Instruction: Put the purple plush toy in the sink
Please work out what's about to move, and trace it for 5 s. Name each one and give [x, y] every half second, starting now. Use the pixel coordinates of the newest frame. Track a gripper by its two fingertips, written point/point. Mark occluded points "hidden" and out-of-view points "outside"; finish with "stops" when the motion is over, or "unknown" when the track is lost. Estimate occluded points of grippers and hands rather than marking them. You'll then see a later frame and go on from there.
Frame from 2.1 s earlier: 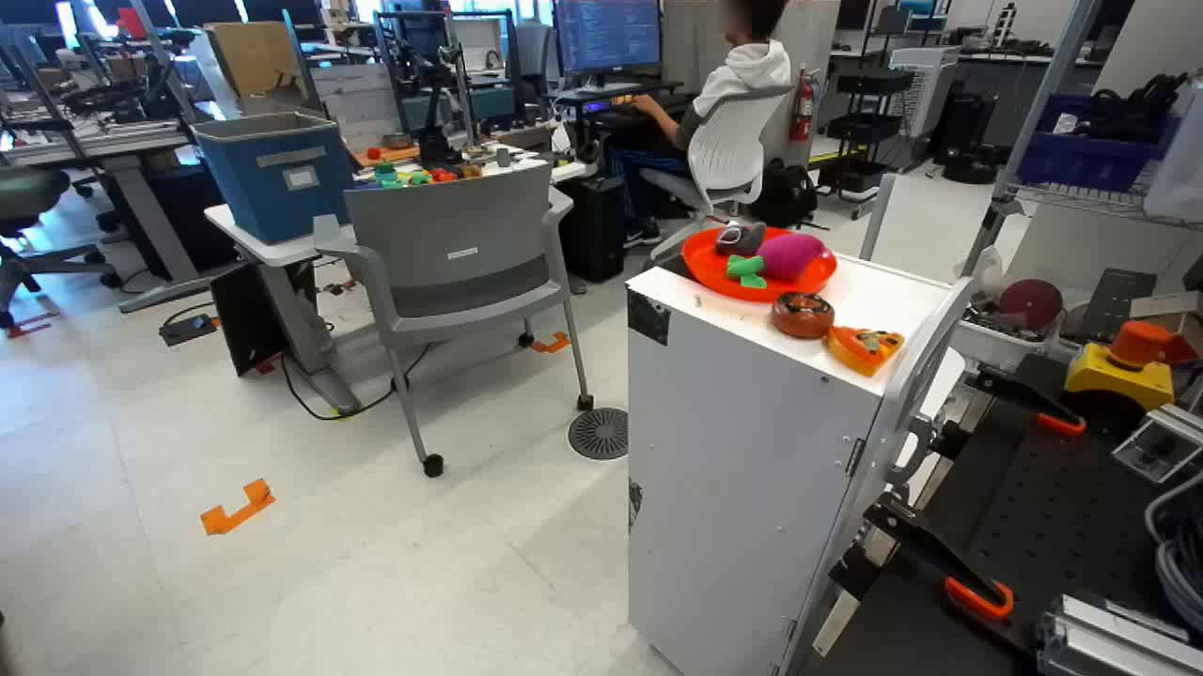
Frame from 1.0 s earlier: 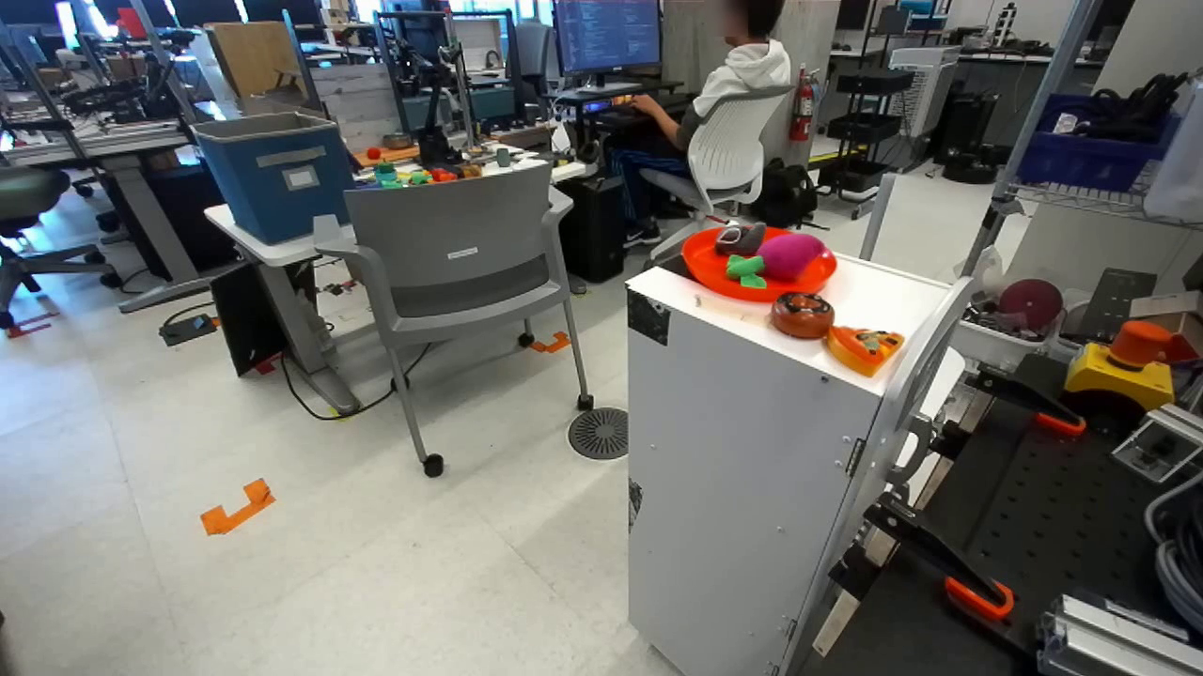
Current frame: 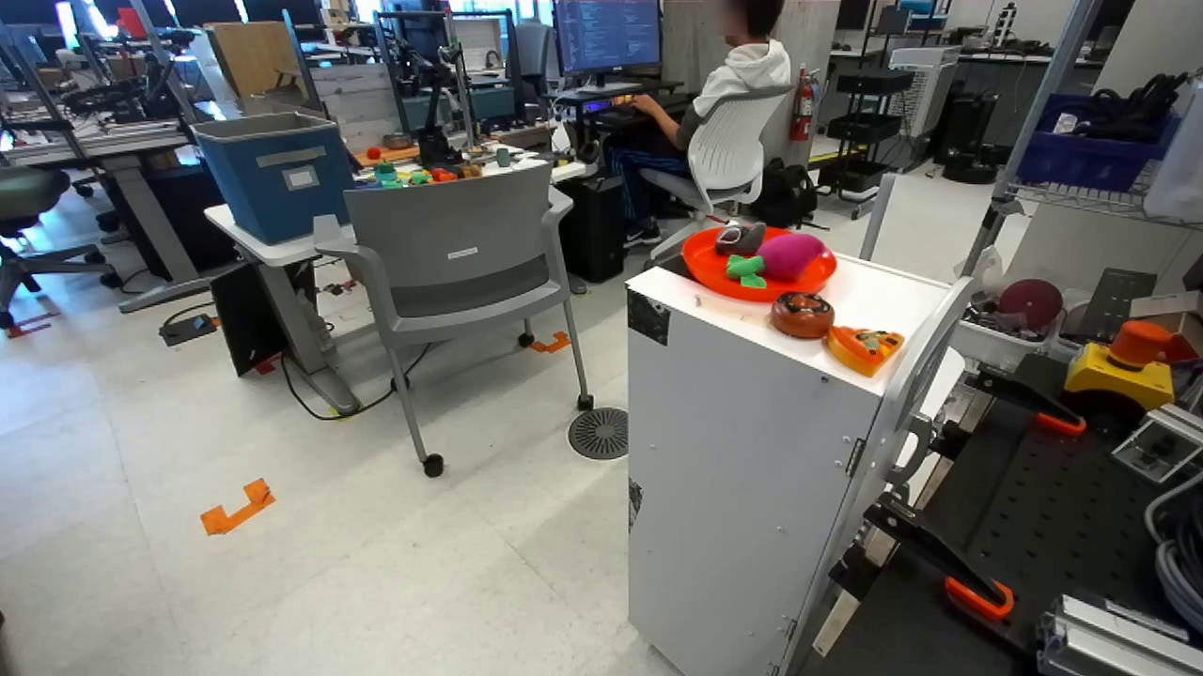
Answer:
gripper: outside outside outside outside outside outside outside outside outside [1154, 4]/outside [1177, 6]/outside

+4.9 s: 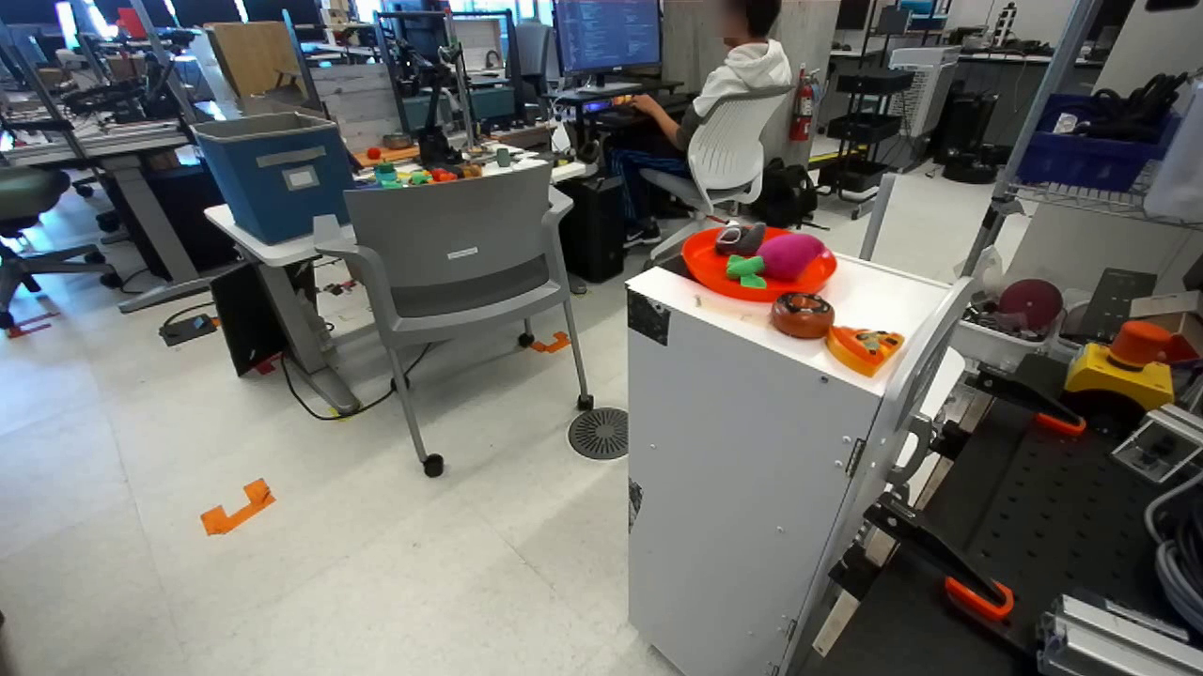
gripper: [1173, 6]/outside [1195, 14]/[1106, 27] [1149, 27]/[1067, 49] [1100, 38]/[1036, 56] [1098, 34]/[1036, 33] [1101, 29]/[1040, 21] [1101, 30]/[1040, 23] [1092, 21]/[1026, 12] [1072, 21]/[1000, 23] [1013, 34]/[946, 56] [956, 56]/[906, 79]

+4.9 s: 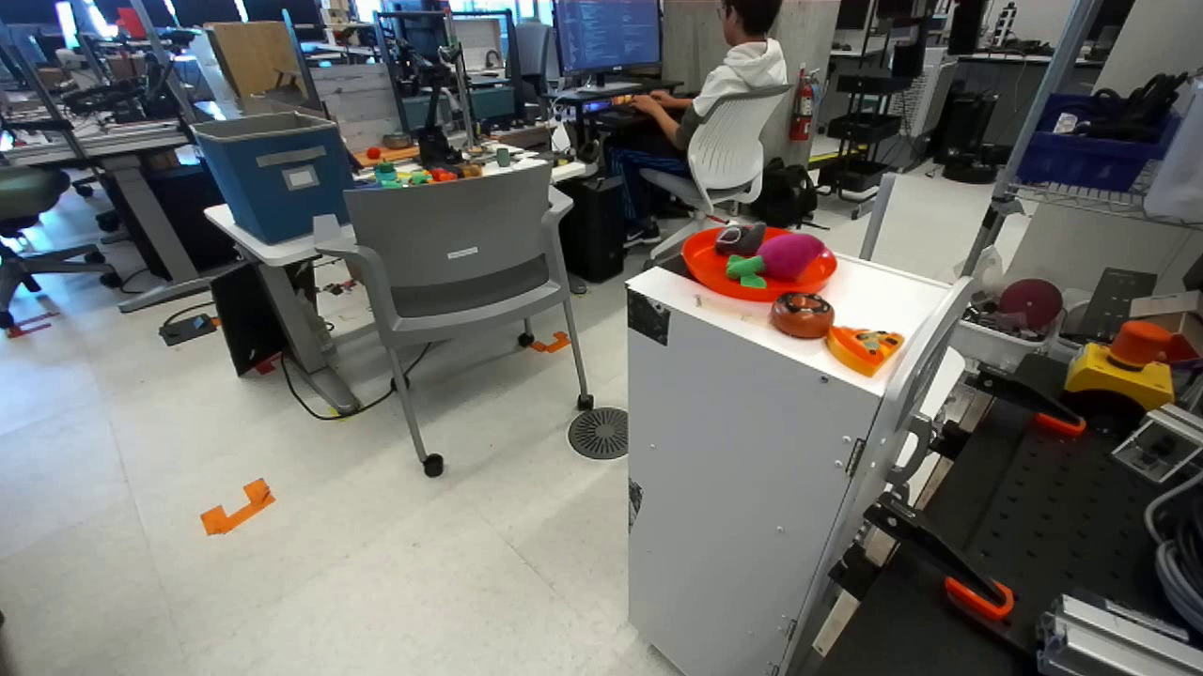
gripper: [962, 53]/[910, 77] [913, 62]/[867, 91] [883, 73]/[841, 95] [862, 58]/[828, 80] [859, 58]/[823, 81] [859, 82]/[817, 90] [874, 93]/[829, 104] [878, 95]/[832, 107] [864, 139]/[811, 158] [841, 166]/[787, 189] [818, 168]/[763, 189]

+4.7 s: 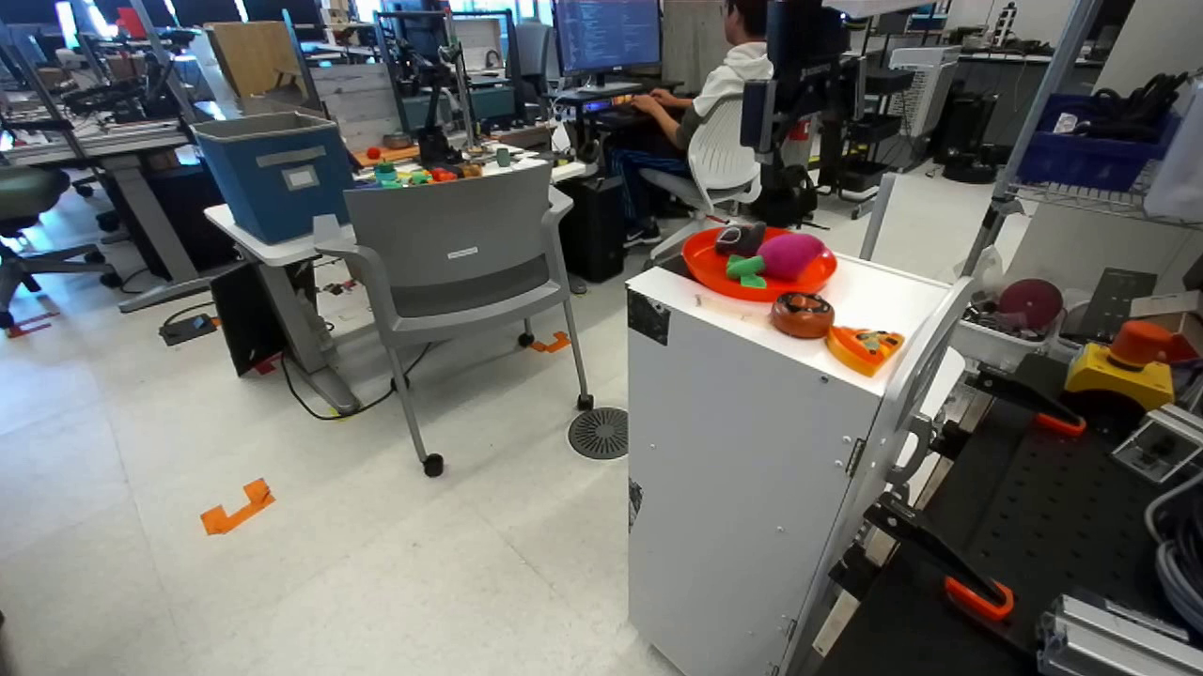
gripper: [828, 165]/[774, 187] [811, 175]/[756, 195] [802, 190]/[749, 211] [801, 197]/[749, 219] [787, 196]/[734, 214] [783, 194]/[729, 212] [789, 202]/[735, 221] [798, 213]/[743, 233] [812, 220]/[756, 243] stops

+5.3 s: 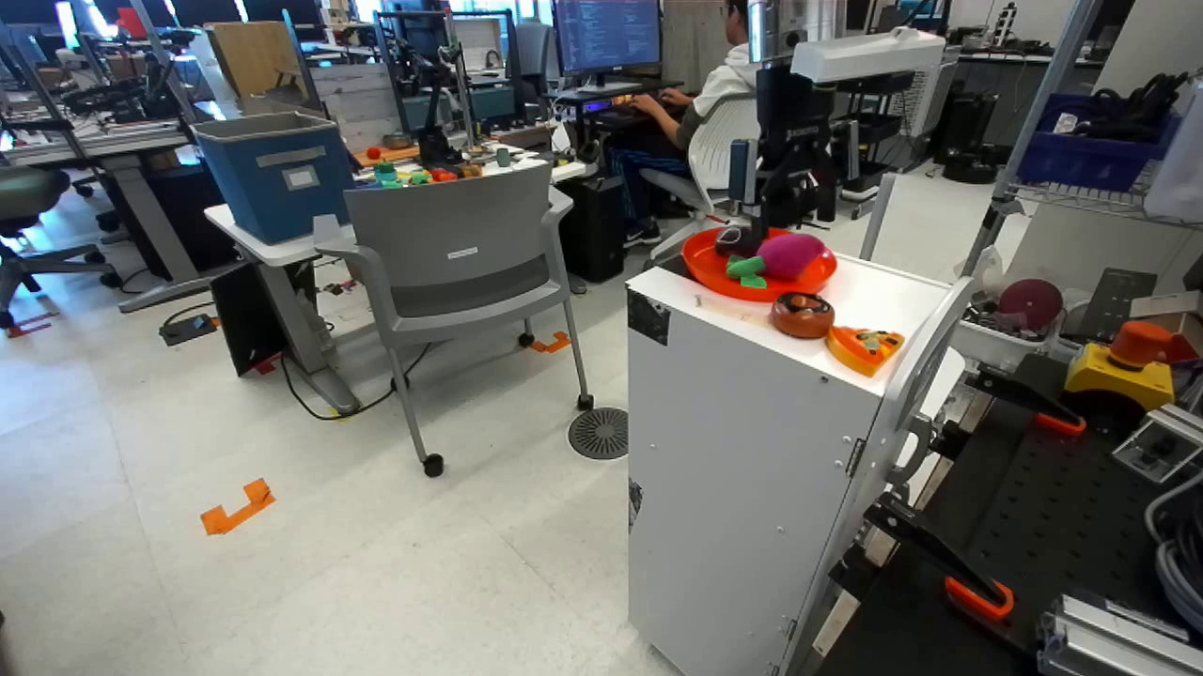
gripper: [824, 221]/[763, 238] [838, 225]/[777, 244] [843, 220]/[780, 238] [831, 215]/[768, 232] [831, 215]/[768, 232] [831, 216]/[768, 233] [829, 230]/[767, 248] [828, 235]/[766, 254] [824, 232]/[762, 250] [802, 248]/[773, 256] [788, 249]/[782, 251]

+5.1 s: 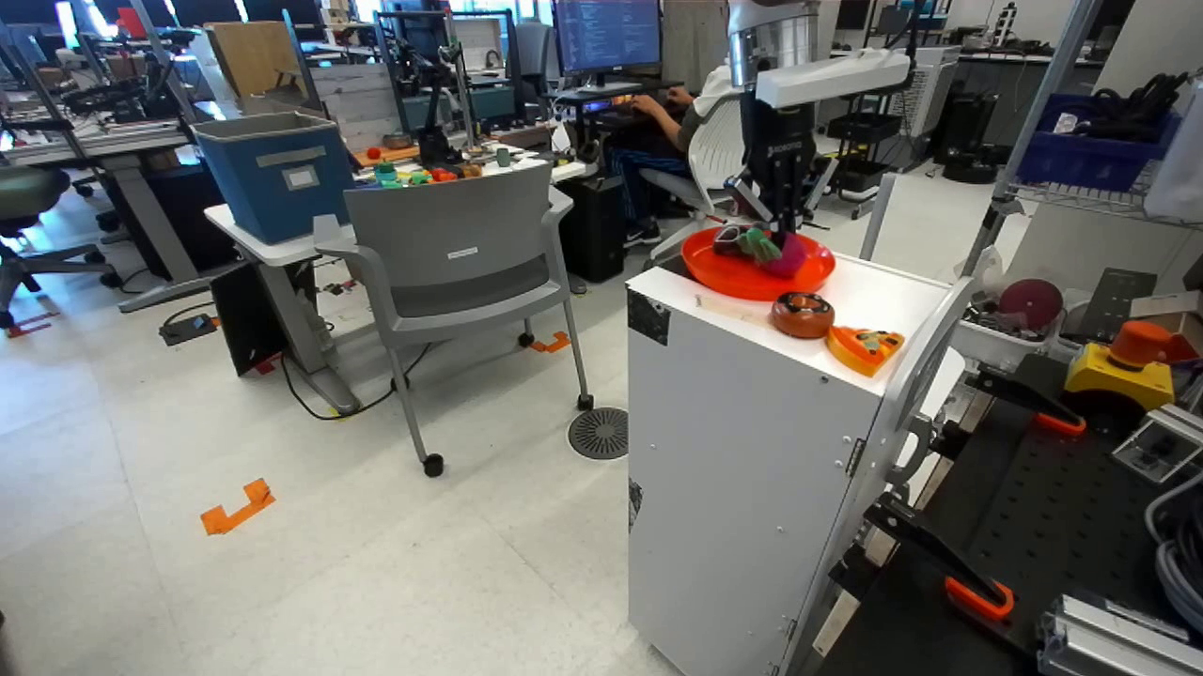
purple plush toy with green leaves: [776, 252] [775, 250] [779, 237] [783, 222] [788, 208] [817, 201] [846, 193] [886, 196] [908, 202] [890, 198] [872, 195]
gripper: [787, 249]/[782, 251] [785, 246]/[780, 248] [781, 242]/[776, 244] [786, 222]/[781, 223] [801, 207]/[795, 208] [828, 197]/[822, 197] [855, 187]/[849, 187] [904, 199]/[898, 199] [943, 200]/[936, 201] [956, 184]/[950, 186] [897, 183]/[893, 186]

